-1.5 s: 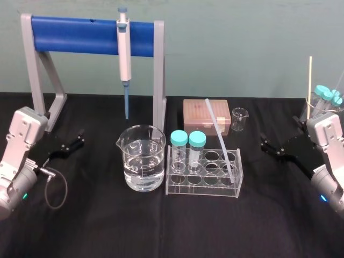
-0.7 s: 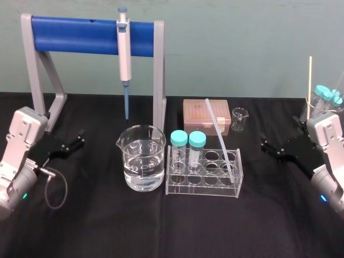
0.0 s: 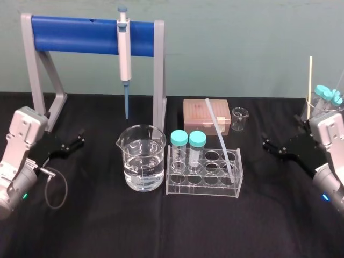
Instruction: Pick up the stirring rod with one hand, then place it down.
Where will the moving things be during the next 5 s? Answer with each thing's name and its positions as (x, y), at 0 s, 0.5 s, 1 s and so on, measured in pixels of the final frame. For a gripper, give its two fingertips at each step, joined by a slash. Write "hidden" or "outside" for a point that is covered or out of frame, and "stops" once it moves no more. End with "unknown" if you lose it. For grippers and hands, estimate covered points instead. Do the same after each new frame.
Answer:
translucent white stirring rod: (220, 141) (220, 141) (220, 141) (220, 141) (220, 141) (220, 141) (221, 140) (224, 140) (223, 137) (221, 124) (228, 105)
robot's right gripper: (262, 133)/(291, 118) (247, 112)/(274, 101) (214, 110)/(238, 97) (198, 115)/(220, 101) (197, 117)/(219, 104) (198, 116)/(218, 104) (203, 113)/(213, 107) (209, 111)/(211, 110) (210, 108)/(212, 106) (208, 98)/(210, 97) (214, 78)/(216, 76)

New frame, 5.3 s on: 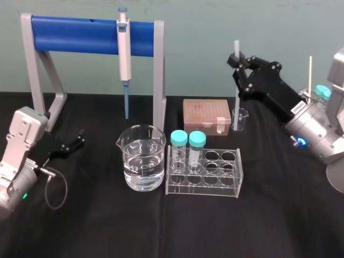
translucent white stirring rod: (237, 85) (243, 91) (248, 95) (249, 95) (247, 94) (246, 93) (246, 91) (246, 90) (246, 91) (246, 94) (240, 102)
robot's right gripper: (227, 56)/(230, 55) (239, 61)/(242, 59) (241, 65)/(243, 63) (242, 65)/(244, 63) (239, 64)/(242, 62) (238, 63)/(241, 61) (238, 60)/(241, 58) (238, 59)/(241, 58) (237, 61)/(240, 59) (239, 62)/(241, 60) (223, 72)/(225, 70)

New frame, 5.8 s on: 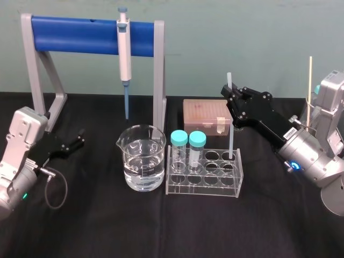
translucent white stirring rod: (231, 116) (230, 119) (230, 124) (229, 129) (228, 131) (228, 133) (226, 137) (228, 140) (224, 140) (219, 141) (219, 141)
robot's right gripper: (222, 86)/(224, 85) (222, 88)/(224, 87) (220, 98)/(222, 96) (219, 101)/(221, 100) (219, 103)/(221, 101) (219, 105)/(221, 103) (217, 108)/(219, 106) (218, 110)/(220, 109) (214, 111)/(221, 107) (207, 113)/(226, 103) (206, 111)/(231, 98)

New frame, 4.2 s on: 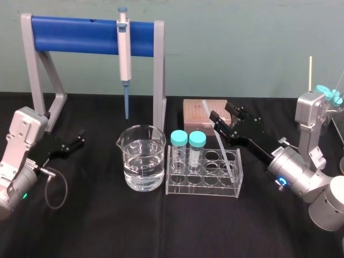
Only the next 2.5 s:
robot's right gripper: (211, 112)/(223, 105) (205, 115)/(229, 102) (219, 98)/(246, 86) (255, 104)/(285, 97) stops

